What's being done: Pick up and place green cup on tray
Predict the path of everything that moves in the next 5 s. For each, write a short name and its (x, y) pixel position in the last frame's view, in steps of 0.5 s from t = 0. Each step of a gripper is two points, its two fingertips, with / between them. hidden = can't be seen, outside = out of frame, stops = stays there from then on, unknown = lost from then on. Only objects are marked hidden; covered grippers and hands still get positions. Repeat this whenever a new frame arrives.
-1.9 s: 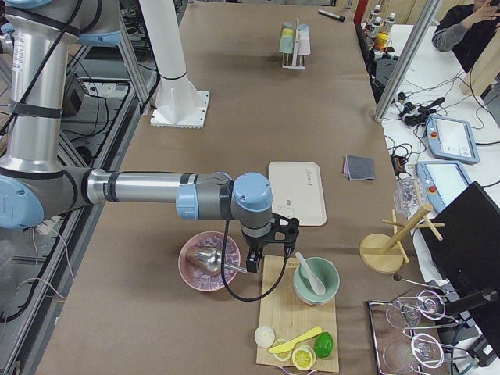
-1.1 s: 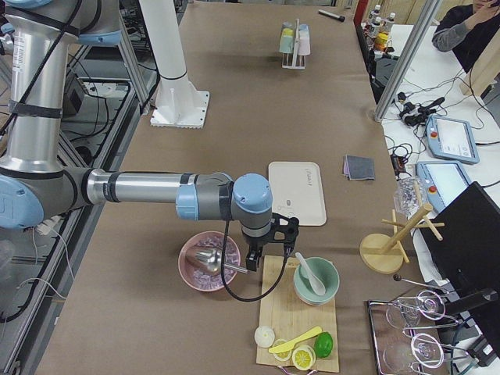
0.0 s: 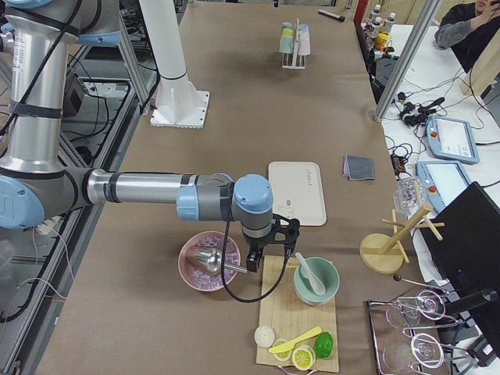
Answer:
cream rectangular tray: (297, 193) (297, 193) (297, 193) (297, 193) (297, 193) (297, 193) (297, 193) (298, 193) (300, 192) (302, 191) (317, 171)
robot's left gripper: (282, 2)/(275, 8) (280, 11)/(269, 20) (280, 21)/(267, 30) (280, 23)/(266, 32) (280, 23)/(268, 31) (277, 24)/(267, 30) (276, 22)/(268, 25) (272, 35)/(264, 34) (271, 43)/(266, 39) (273, 47)/(270, 39) (276, 49)/(273, 39)
robot's right gripper: (265, 239)/(257, 267) (274, 231)/(266, 259) (293, 211)/(288, 236) (297, 216)/(295, 240) (300, 211)/(300, 232) (298, 217)/(299, 238) (296, 217)/(297, 236) (294, 222)/(294, 232) (293, 226)/(293, 227) (300, 219)/(300, 220) (317, 202)/(317, 204)

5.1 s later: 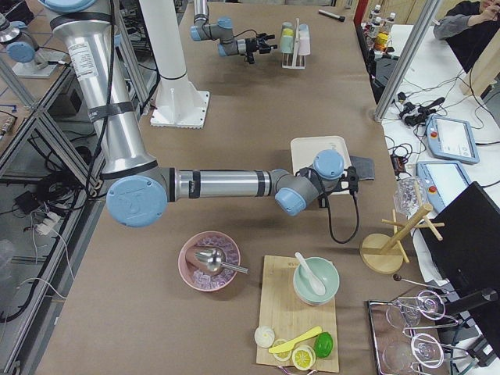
cream rectangular tray: (322, 165) (329, 129) (321, 115) (311, 107) (302, 109) (300, 111) stops
green cup: (286, 45) (286, 45) (286, 45) (286, 45) (286, 45) (286, 45) (286, 45) (287, 41) (288, 36) (288, 32) (287, 27)
robot's left gripper: (277, 48)/(275, 38) (284, 48)/(281, 39) (289, 43)/(286, 34) (289, 46)/(286, 37) (289, 47)/(286, 38) (290, 46)/(287, 38) (291, 44)/(289, 38) (292, 41)/(289, 35) (292, 36)/(289, 29) (291, 28)/(289, 22) (289, 20)/(287, 14)
robot's right gripper: (322, 195)/(322, 196) (330, 157)/(331, 158) (318, 136)/(318, 137) (301, 132)/(301, 133) (295, 133)/(295, 134) (293, 134)/(293, 135) (292, 134)/(291, 136) (297, 131)/(296, 139) (322, 126)/(319, 145) (338, 145)/(337, 166) (315, 154)/(314, 174)

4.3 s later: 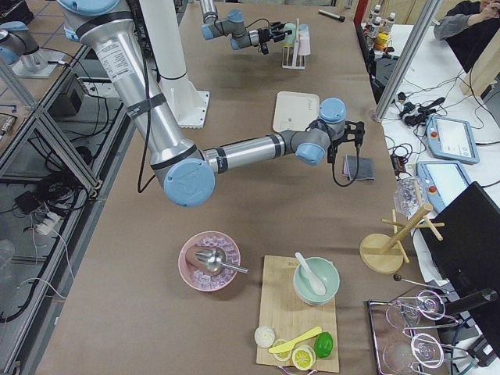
green cup: (288, 34) (287, 29) (287, 24) (286, 21) (287, 27) (289, 32) (294, 42) (304, 54) (311, 67) (313, 78) (307, 85)
robot's left gripper: (291, 33)/(289, 26) (290, 23)/(288, 16) (288, 17)/(286, 14) (289, 14)/(286, 19) (290, 19)/(289, 31) (290, 27)/(289, 40) (294, 43)/(292, 54) (300, 55)/(300, 64) (312, 72)/(311, 80) (312, 83)/(310, 91) (302, 91)/(299, 100)
robot's right gripper: (334, 138)/(332, 159) (325, 150)/(325, 171) (307, 166)/(310, 187) (287, 217)/(294, 242) (275, 249)/(281, 277) (281, 246)/(283, 275) (281, 246)/(283, 275) (276, 251)/(277, 280) (270, 257)/(270, 287) (265, 262)/(263, 292) (259, 266)/(256, 296)

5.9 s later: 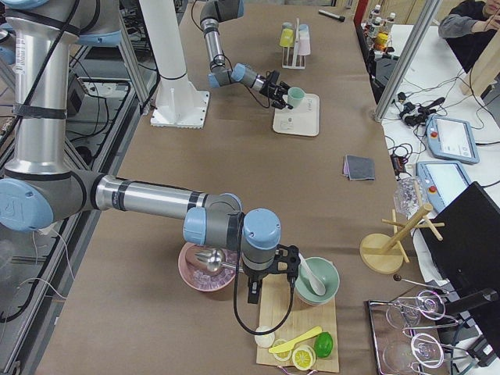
robot's left gripper: (295, 100)/(292, 110) (293, 103)/(290, 113) (293, 105)/(291, 114) (294, 105)/(291, 114) (294, 105)/(291, 115) (294, 103)/(291, 115) (293, 98)/(290, 110) (290, 84)/(286, 96) (291, 57)/(282, 68) (305, 28)/(297, 38) outside

